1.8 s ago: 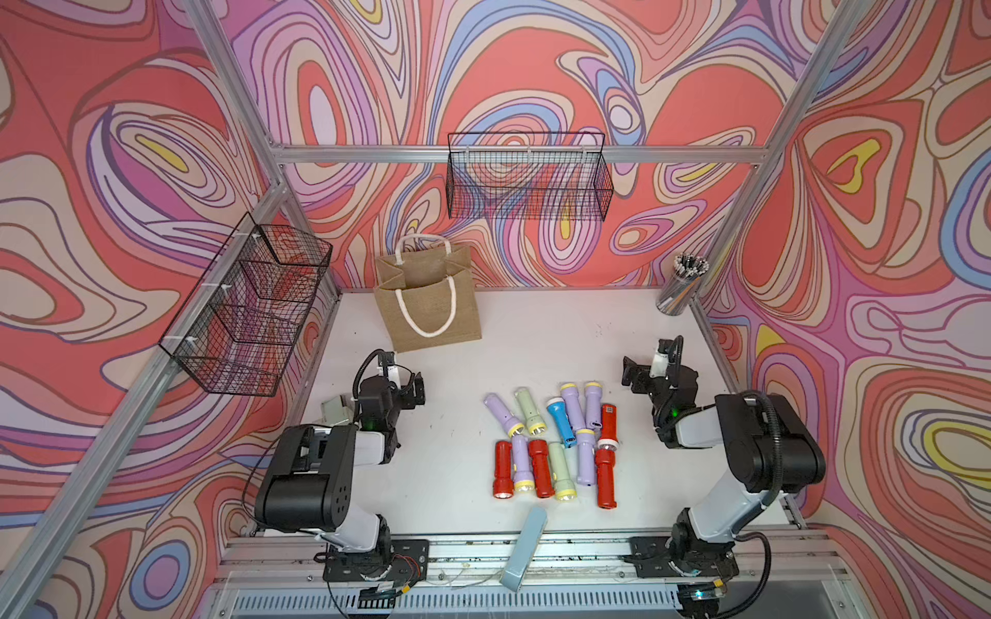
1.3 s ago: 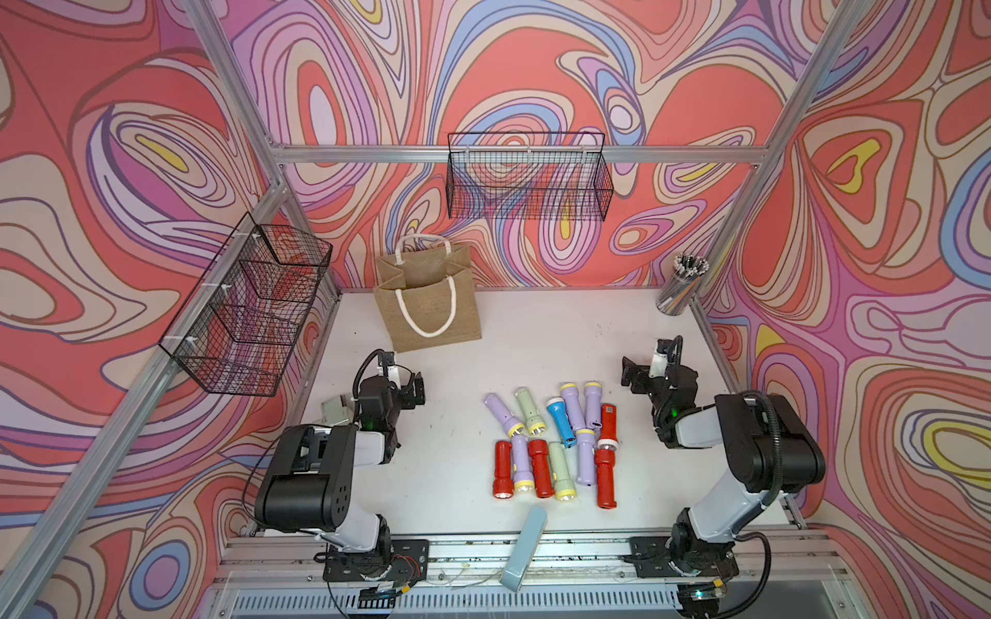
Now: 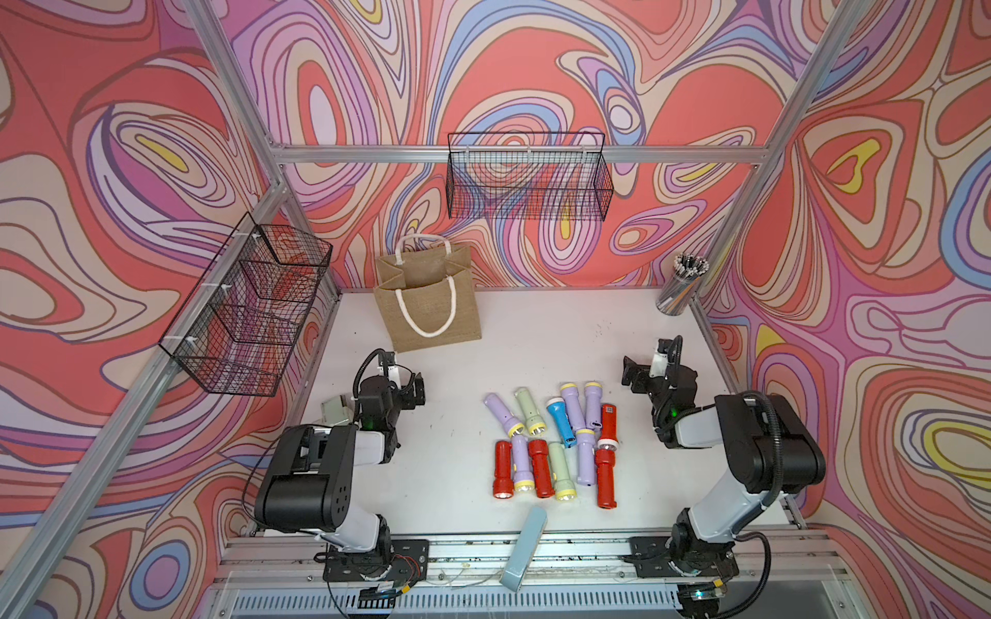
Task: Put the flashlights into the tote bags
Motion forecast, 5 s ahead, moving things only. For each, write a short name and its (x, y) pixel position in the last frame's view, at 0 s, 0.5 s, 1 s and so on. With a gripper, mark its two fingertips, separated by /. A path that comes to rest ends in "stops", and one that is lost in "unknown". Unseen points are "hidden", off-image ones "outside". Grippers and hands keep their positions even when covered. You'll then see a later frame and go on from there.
brown jute tote bag: (427, 299) (427, 299) (427, 299) (427, 299) (427, 299) (430, 299) (433, 301) (435, 303) (420, 333) (428, 356) (432, 362)
robot's left gripper: (383, 374)/(419, 373) (378, 351)/(416, 347) (359, 317)/(400, 309) (368, 280)/(400, 277) (378, 280)/(405, 281) (376, 273)/(404, 275) (383, 280)/(403, 281) (399, 291)/(399, 290) (391, 325)/(392, 325) (411, 351)/(412, 351) (410, 369)/(428, 363)
robot's right gripper: (624, 359)/(657, 361) (638, 324)/(672, 329) (628, 326)/(661, 328) (600, 333)/(629, 333) (579, 332)/(605, 332) (553, 342)/(578, 338) (544, 344)/(569, 339) (538, 348)/(563, 341) (539, 339)/(562, 333) (522, 319)/(542, 316) (503, 328)/(523, 325)

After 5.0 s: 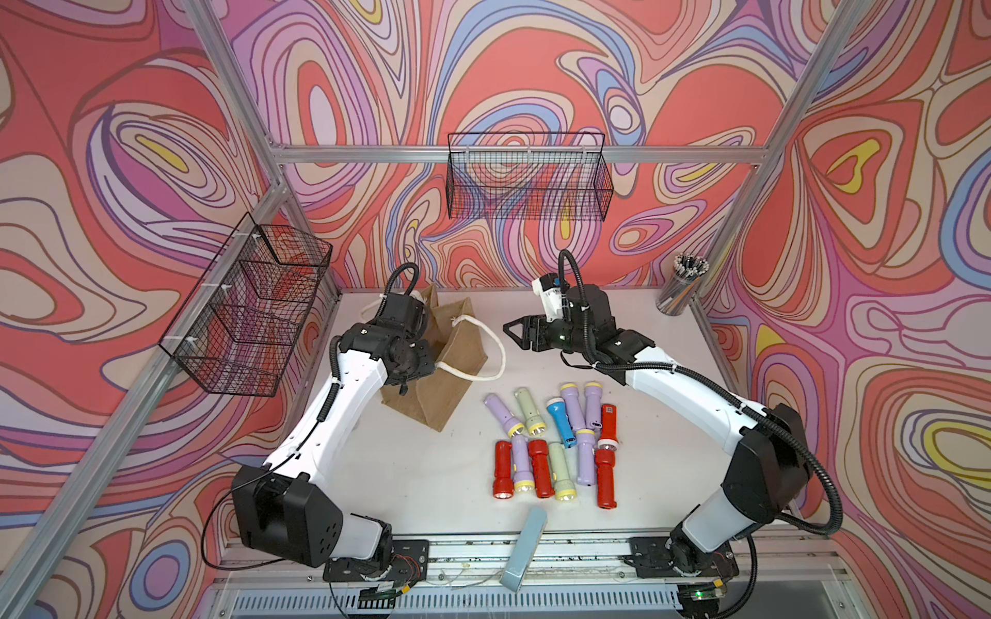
brown jute tote bag: (432, 362) (432, 362) (432, 362) (432, 363) (433, 380) (433, 405) (432, 422) stops
robot's left gripper: (410, 369)/(428, 363) (377, 354)/(407, 348) (368, 314)/(400, 315) (400, 312)/(414, 314) (410, 336)/(410, 336) (406, 375)/(406, 375) (406, 390)/(407, 390) (403, 392)/(413, 388) stops
robot's right gripper: (503, 328)/(523, 325) (479, 335)/(497, 333) (472, 334)/(491, 334) (463, 341)/(482, 343) (463, 345)/(482, 347) (476, 338)/(495, 338) (505, 336)/(528, 334) (554, 351)/(582, 349) (614, 399)/(639, 405) (606, 416)/(628, 422) (601, 419)/(620, 424)

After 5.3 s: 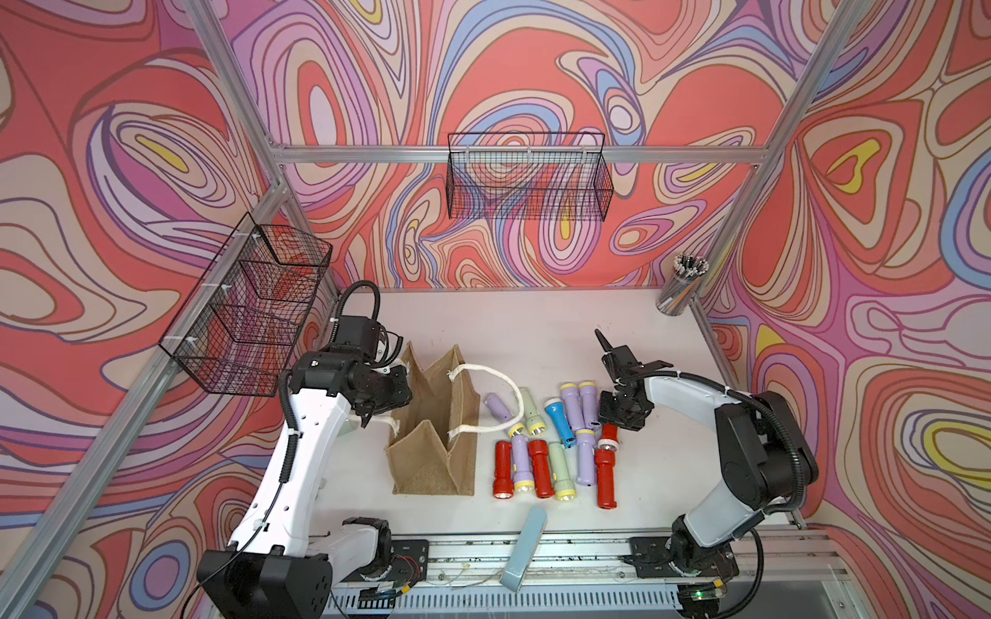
brown jute tote bag: (432, 424) (432, 424) (432, 424) (435, 422) (444, 419) (448, 419) stops
red flashlight with white rim: (609, 424) (611, 427) (617, 404) (588, 359) (509, 337) (445, 351) (430, 373) (438, 390) (454, 395) (451, 412) (463, 418)
robot's right gripper: (601, 421)/(619, 426) (605, 421)/(618, 424) (612, 394)/(625, 396) (586, 350)/(599, 353) (496, 321)/(508, 322) (426, 342)/(437, 342) (416, 372)/(426, 369) (422, 389)/(432, 383) (438, 391)/(447, 383) (436, 418)/(445, 410) (450, 425)/(460, 417)

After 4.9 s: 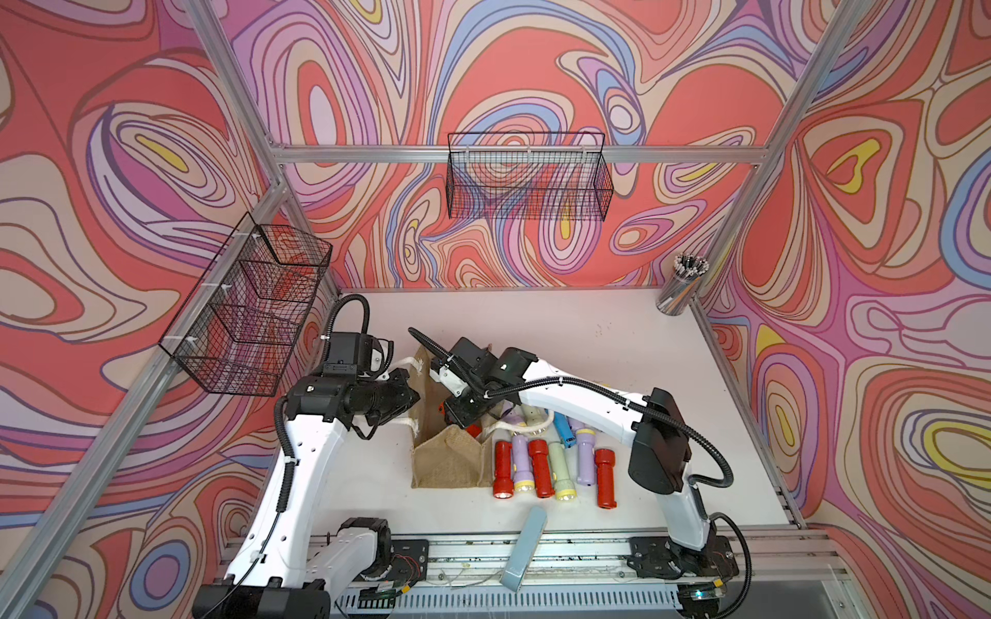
robot's left gripper: (419, 394)/(420, 394) (420, 396)/(420, 396) (421, 395)/(421, 394) (418, 395)/(418, 395) (415, 396)/(417, 394) (412, 396)/(414, 395) (403, 394)/(404, 394) (396, 389)/(397, 389) (403, 389)/(404, 389) stops
robot's right gripper: (448, 422)/(458, 414) (457, 436)/(467, 429) (456, 440)/(466, 433) (452, 443)/(466, 435) (432, 425)/(448, 416) (428, 395)/(446, 383) (468, 351)/(490, 339) (547, 339)/(570, 337) (587, 381)/(609, 385) (600, 406)/(621, 411) (594, 417)/(614, 421)

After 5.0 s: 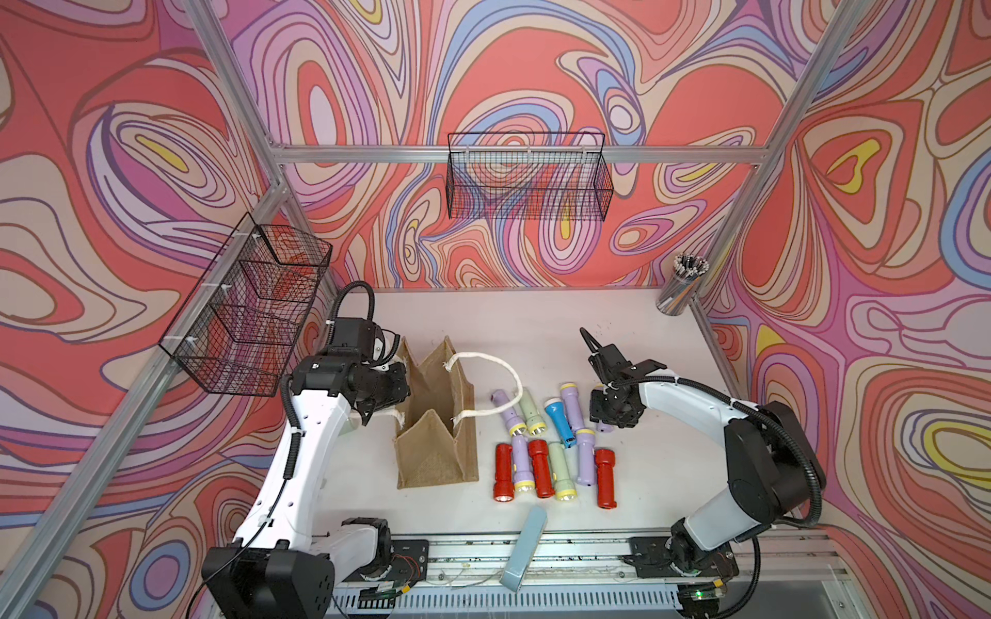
purple flashlight: (602, 405) (601, 405) (601, 405) (602, 389) (582, 345) (512, 350) (441, 355) (432, 369) (437, 385) (443, 401) (442, 412)
robot's right gripper: (594, 417)/(614, 421) (593, 422)/(611, 424) (593, 420)/(606, 422) (597, 403)/(610, 404) (570, 346)/(583, 348) (478, 337)/(491, 336) (423, 374)/(434, 370) (426, 398)/(436, 392) (447, 408)/(458, 400) (448, 421)/(458, 413) (447, 435)/(457, 428)

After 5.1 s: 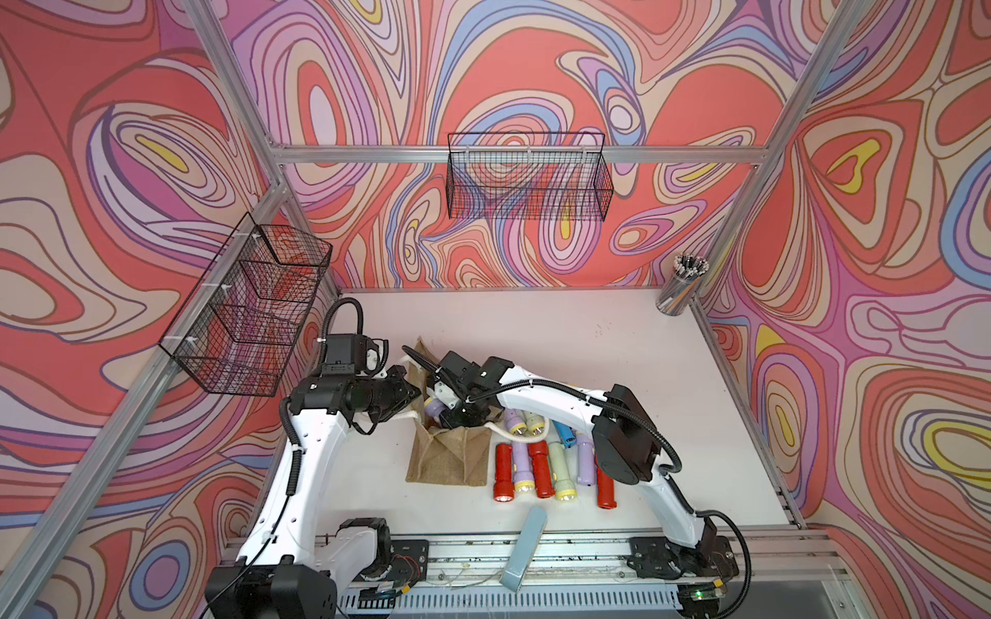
robot's right gripper: (447, 437)/(456, 430) (444, 438)/(454, 431) (442, 440)/(454, 431) (429, 432)/(444, 421) (418, 412)/(434, 400) (419, 381)/(436, 367) (460, 354)/(480, 340) (531, 347)/(553, 342) (583, 388)/(605, 390) (605, 449)/(628, 455) (605, 476)/(625, 485)

